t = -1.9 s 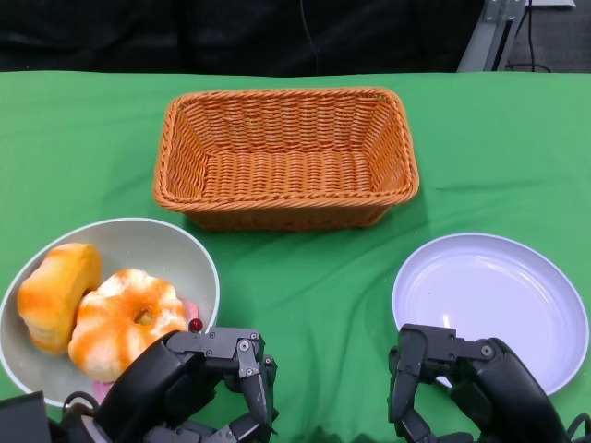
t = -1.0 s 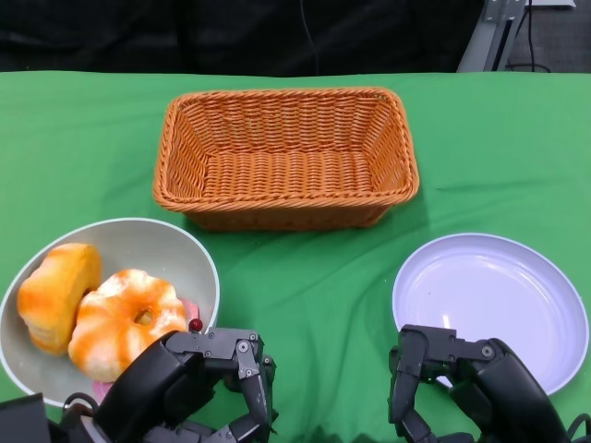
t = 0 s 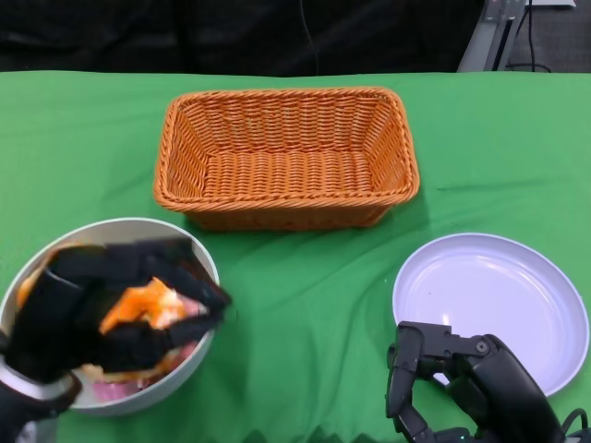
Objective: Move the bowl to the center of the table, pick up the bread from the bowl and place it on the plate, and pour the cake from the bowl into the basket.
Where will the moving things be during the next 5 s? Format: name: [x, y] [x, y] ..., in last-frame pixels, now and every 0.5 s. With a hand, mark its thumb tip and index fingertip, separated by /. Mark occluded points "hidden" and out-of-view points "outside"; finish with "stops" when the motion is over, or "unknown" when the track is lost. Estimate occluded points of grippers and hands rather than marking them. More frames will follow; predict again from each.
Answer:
grey bowl: [108, 317] [108, 317] [108, 317] [108, 317] [112, 315] [121, 312] [157, 312] [194, 314] [220, 317] [239, 322] [257, 323]
orange-and-white striped ring bread: [127, 326] [127, 326] [127, 326] [127, 326] [134, 324] [147, 322] [182, 322] [218, 324] [239, 328] [261, 332] [278, 332]
golden yellow ring bread: [58, 297] [58, 297] [58, 297] [58, 297] [66, 296] [77, 296] [106, 300] [137, 303] [161, 302] [181, 307] [200, 307]
pink striped cake slice: [120, 371] [120, 371] [120, 371] [120, 371] [126, 369] [138, 365] [175, 365] [210, 368] [227, 372] [249, 377] [267, 377]
salmon cake slice with cherry: [174, 337] [174, 337] [174, 337] [174, 337] [179, 335] [188, 330] [220, 330] [248, 332] hidden [296, 340] [314, 341]
chocolate cake slice: hidden hidden hidden hidden hidden hidden hidden hidden [196, 335] [219, 340] [238, 340]
left robot hand: [220, 318]/[229, 301] [78, 208]/[64, 140] [15, 194]/[6, 143] [17, 221]/[0, 197] [24, 227]/[4, 198] [35, 229]/[17, 190] [74, 232]/[55, 192] [113, 231]/[94, 194] [138, 225]/[123, 187] [158, 234]/[144, 196] [177, 234]/[162, 196]

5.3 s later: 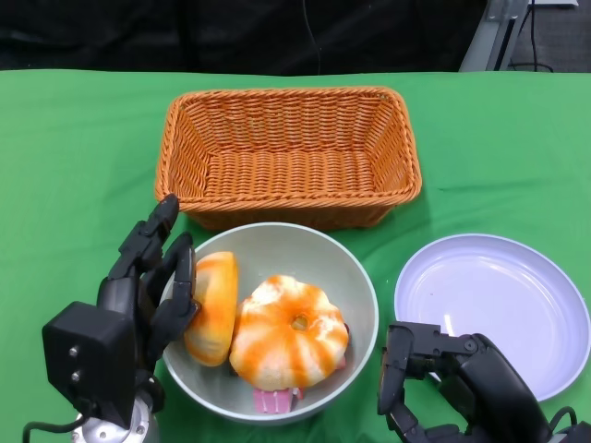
left robot hand: [188, 234]/[173, 196] [185, 229]/[173, 185] [181, 224]/[173, 173] [166, 220]/[170, 181] [135, 222]/[153, 207] [119, 231]/[141, 226] [126, 235]/[146, 232] [133, 235]/[153, 232] [135, 234]/[156, 230] [135, 228]/[154, 225] [134, 220]/[151, 218]
right robot hand: [387, 405]/[380, 413] [387, 406]/[380, 413] [387, 407]/[380, 414] [387, 406]/[381, 413] [399, 393]/[394, 399] [419, 353]/[412, 360] [390, 322]/[360, 296] [356, 327]/[300, 259] [337, 356]/[272, 265] [322, 370]/[257, 283] [309, 378]/[245, 301]

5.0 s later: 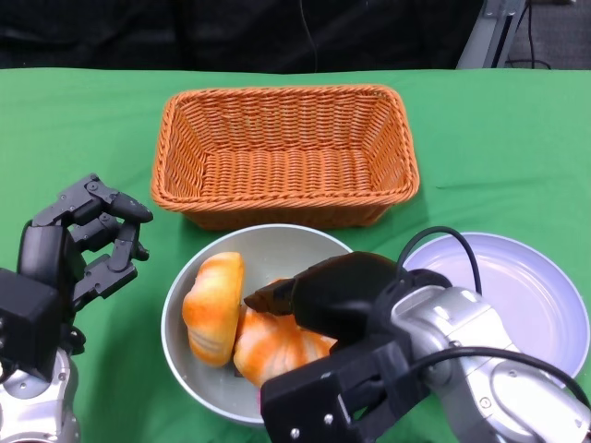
orange-and-white striped ring bread: [293, 334] [289, 334] [281, 330] [279, 327] [280, 323] [280, 304] [293, 284] [350, 280] [434, 277] [480, 276] [493, 266]
left robot hand: [134, 220]/[151, 218] [131, 218]/[150, 215] [130, 217]/[150, 213] [132, 217]/[152, 214] [133, 219]/[153, 217] [133, 222]/[153, 219] [131, 223]/[152, 220] [127, 224]/[148, 220] [122, 225]/[142, 222] stops
right robot hand: [309, 378]/[245, 301] [293, 394]/[243, 301] [283, 397]/[236, 299] [281, 376]/[231, 299] [279, 357]/[232, 294] [278, 332]/[233, 271] [295, 313]/[246, 245] [354, 312]/[304, 238] [433, 310]/[393, 235] [475, 309]/[448, 235] [485, 297]/[468, 228]

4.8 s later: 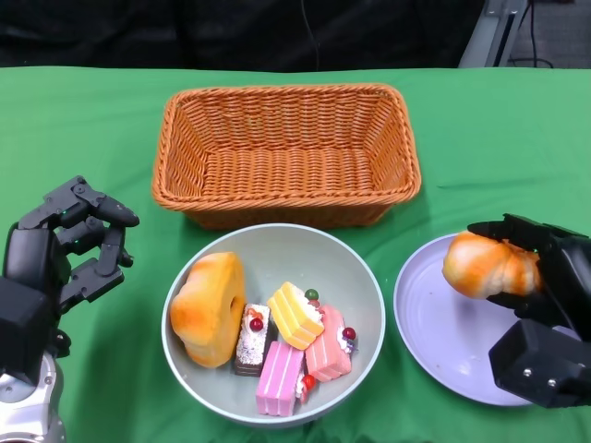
orange-and-white striped ring bread: [494, 266] [490, 267] [477, 280] [456, 293] [456, 303] [458, 305] hidden [458, 305] stops
left robot hand: [117, 225]/[138, 222] [118, 226]/[139, 223] [119, 227]/[140, 223] [120, 227]/[141, 224] [121, 227]/[141, 224] [124, 229]/[144, 226] [123, 230]/[143, 227] [119, 228]/[135, 225] [119, 224]/[125, 224] [122, 224]/[113, 223] [111, 220]/[98, 218]
right robot hand: [487, 297]/[467, 228] [482, 296]/[469, 229] [470, 313]/[452, 244] [451, 338]/[427, 255] [432, 345]/[416, 252] [404, 343]/[382, 232] [330, 374]/[276, 265] [287, 384]/[230, 301] [262, 370]/[205, 298] [250, 357]/[193, 287] [245, 357]/[188, 291]

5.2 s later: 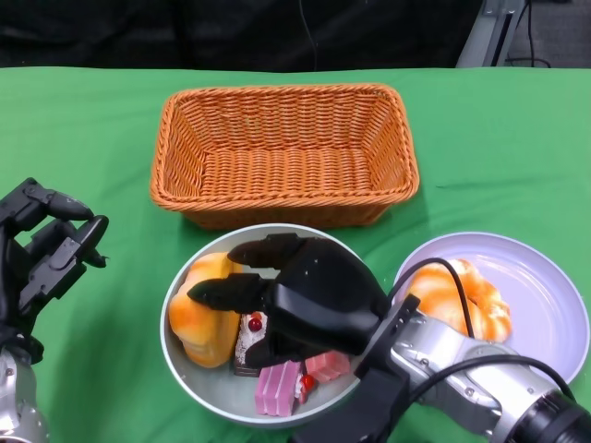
grey bowl: [273, 325] [273, 325] [262, 334] [256, 339] stops
golden yellow ring bread: [208, 309] [208, 309] [211, 303] [212, 300] [212, 300] [212, 300] [212, 300] [212, 300] [215, 297] [217, 293] [220, 289]
pink striped cake slice: [281, 378] [281, 378] [262, 385] [250, 389] [250, 389] [250, 389] [250, 389] [250, 389] [250, 390] [250, 391] [248, 387]
salmon cake slice with cherry: [328, 343] [328, 343] [316, 359] [308, 369] [308, 369] [308, 369] hidden hidden hidden hidden hidden
yellow striped cake slice: hidden [295, 316] [292, 330] [290, 339] stops
left robot hand: [105, 218]/[92, 216] [108, 223]/[90, 221] [105, 225]/[87, 224] [102, 224]/[86, 224] [100, 220]/[89, 219] [97, 216]/[92, 214] [100, 218]/[91, 218] [103, 221]/[90, 223] [113, 224]/[103, 222] [122, 227]/[115, 221] [123, 230]/[114, 223]
right robot hand: [245, 358]/[187, 293] [238, 348]/[178, 281] [234, 342]/[174, 272] [232, 336]/[173, 263] [232, 328]/[175, 256] [233, 321]/[177, 249] [231, 321]/[176, 250] [228, 324]/[175, 253] [226, 309]/[178, 253] [223, 293]/[182, 253] [227, 291]/[187, 251]

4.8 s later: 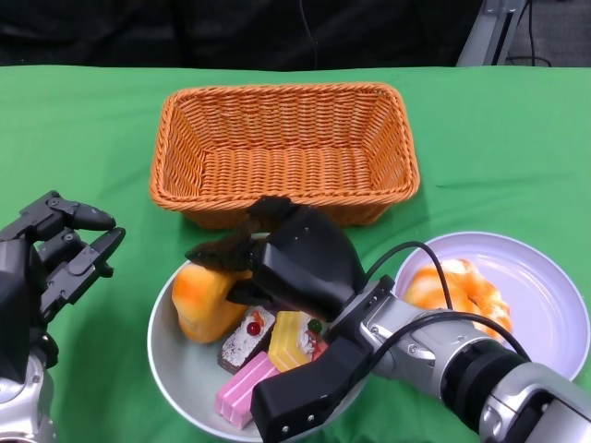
grey bowl: [260, 340] [257, 340] [257, 336] [258, 331] [260, 326] [261, 324] [261, 328] [263, 327] stops
golden yellow ring bread: [219, 293] [222, 283] [228, 272] [236, 262] [243, 255] [248, 255] [245, 256] [248, 251] [252, 246] stops
pink striped cake slice: [250, 389] [246, 383] [243, 374] [242, 364] [242, 357] [243, 356] [241, 358] [243, 354] [245, 349] stops
salmon cake slice with cherry: hidden [297, 384] [296, 382] [293, 380] [292, 378] [292, 377] [293, 380] [294, 377] [295, 372] stops
chocolate cake slice: [247, 339] [248, 331] [251, 323] [254, 314] [258, 309] [259, 308] [258, 310] [260, 306] [262, 301] stops
yellow striped cake slice: [293, 340] [292, 335] [293, 331] [295, 327] [296, 324] [297, 325] [296, 326] [296, 325] stops
left robot hand: [124, 230]/[115, 223] [121, 230]/[114, 223] [113, 231]/[115, 224] [101, 232]/[117, 225] [94, 233]/[118, 225] [95, 233]/[118, 226] [95, 233]/[117, 226] [96, 235]/[118, 229] stops
right robot hand: [226, 295]/[186, 256] [228, 284]/[190, 244] [232, 274]/[197, 233] [240, 264]/[206, 221] [246, 258]/[213, 214] [250, 258]/[218, 213] [248, 257]/[217, 210] [252, 253]/[222, 205] [257, 248]/[229, 198] [259, 248]/[231, 197] [260, 248]/[233, 196]

